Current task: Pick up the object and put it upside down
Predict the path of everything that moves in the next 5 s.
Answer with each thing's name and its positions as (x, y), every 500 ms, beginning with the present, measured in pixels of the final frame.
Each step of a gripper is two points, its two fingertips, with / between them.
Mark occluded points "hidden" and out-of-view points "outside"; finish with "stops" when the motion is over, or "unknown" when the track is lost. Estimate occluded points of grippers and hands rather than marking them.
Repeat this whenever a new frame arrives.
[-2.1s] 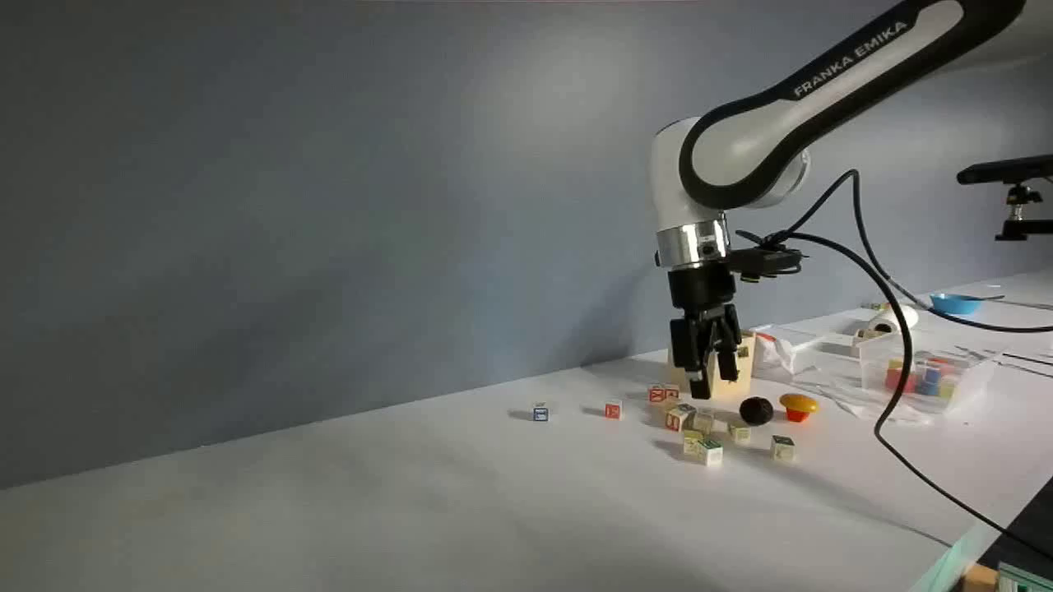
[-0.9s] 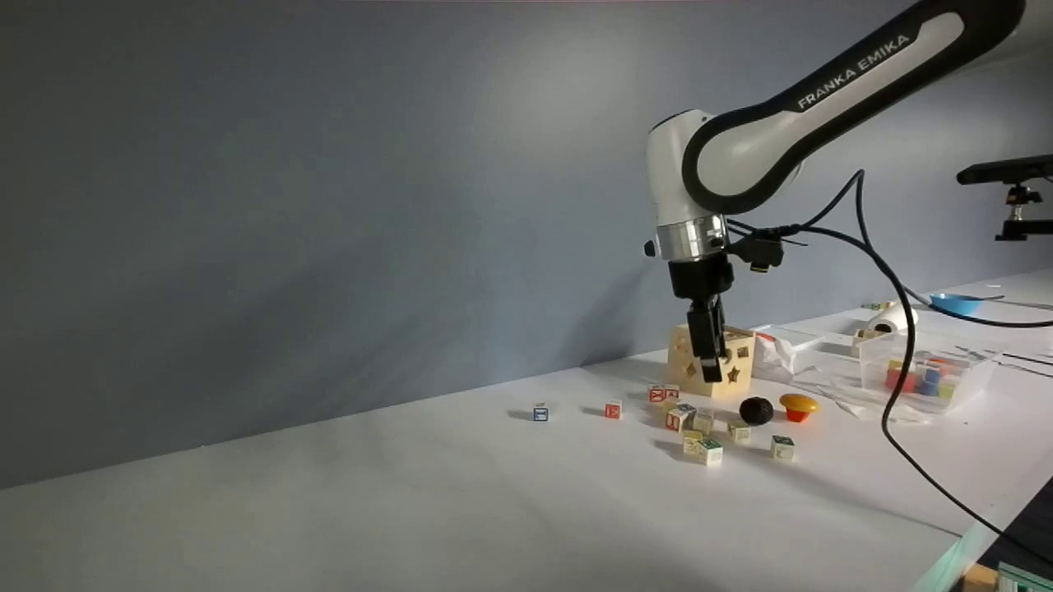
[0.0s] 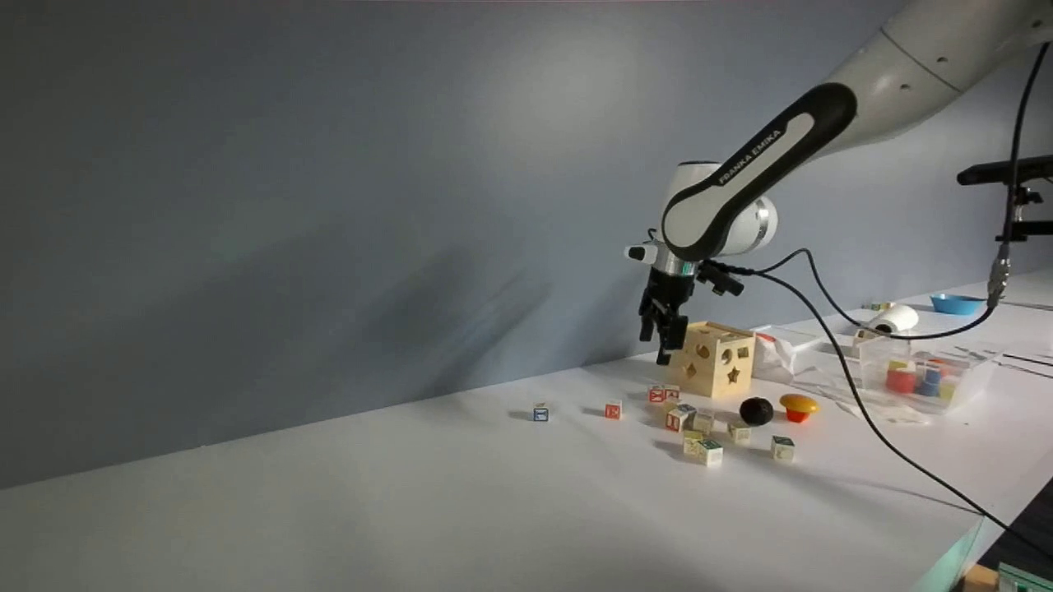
gripper: (645, 341)/(662, 363) (638, 351)/(654, 371) (648, 366)/(659, 382) (636, 381)/(639, 390) (634, 386)/(635, 395) (634, 391)/(635, 398) (630, 395)/(629, 399) (618, 402)/(614, 404) stops

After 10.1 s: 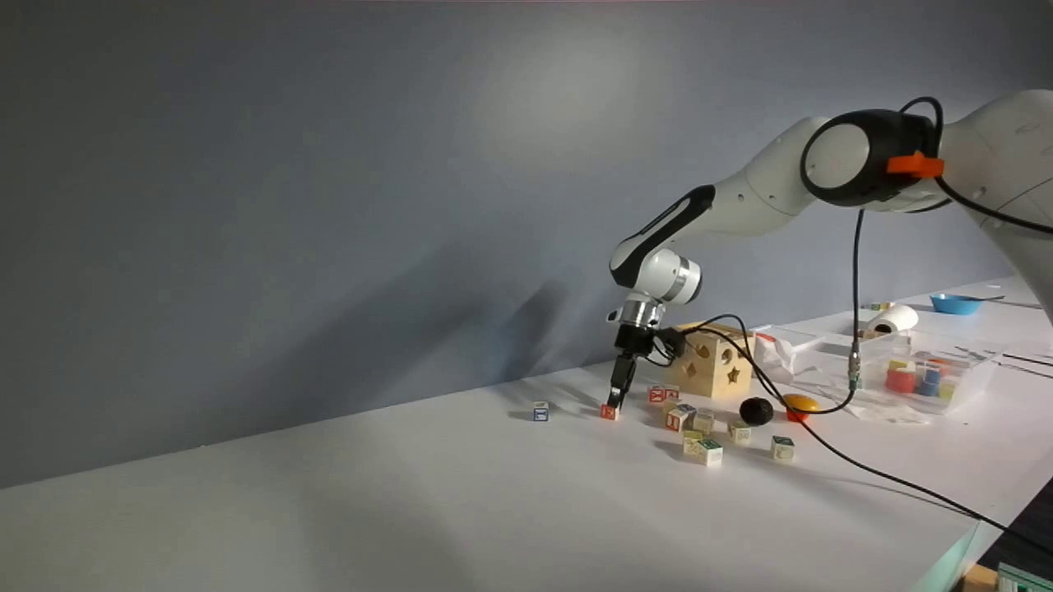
wooden alphabet block with red letter: (609, 411) (607, 411) (602, 403) (590, 377) (597, 361) (621, 352) (617, 370) (617, 382) (623, 392) stops
gripper: (618, 410)/(615, 408) (615, 409)/(613, 408) (608, 399)/(606, 399) (591, 368)/(591, 374) (600, 356)/(600, 366) (625, 343)/(624, 356) (620, 365)/(618, 378) (620, 375)/(618, 388) (624, 383)/(622, 397) (626, 383)/(623, 401) (619, 375)/(612, 406)

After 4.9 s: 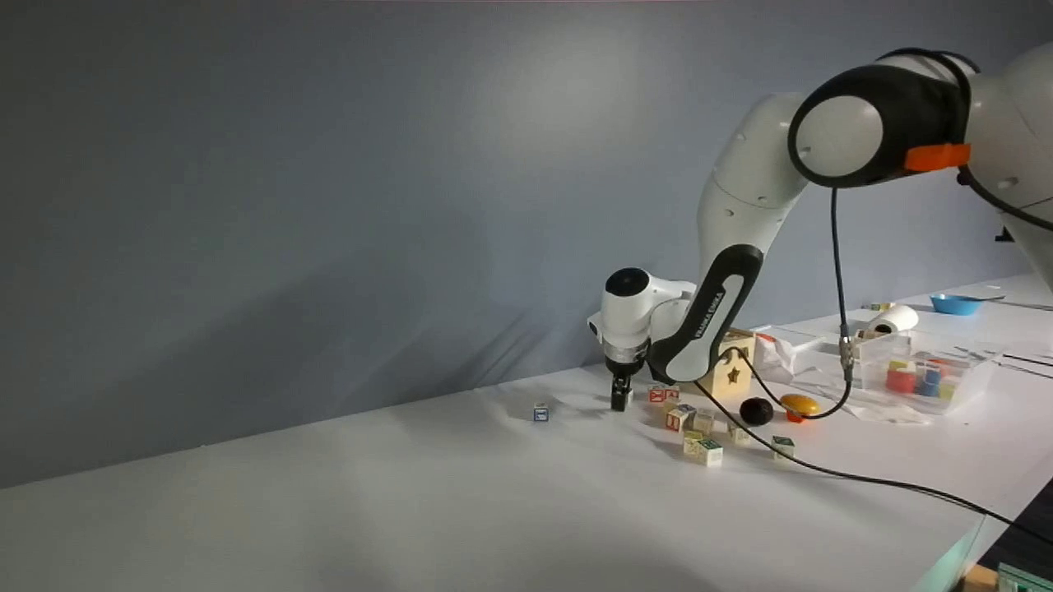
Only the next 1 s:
gripper: (623, 377)/(618, 407) (619, 360)/(607, 383) (662, 349)/(647, 356)

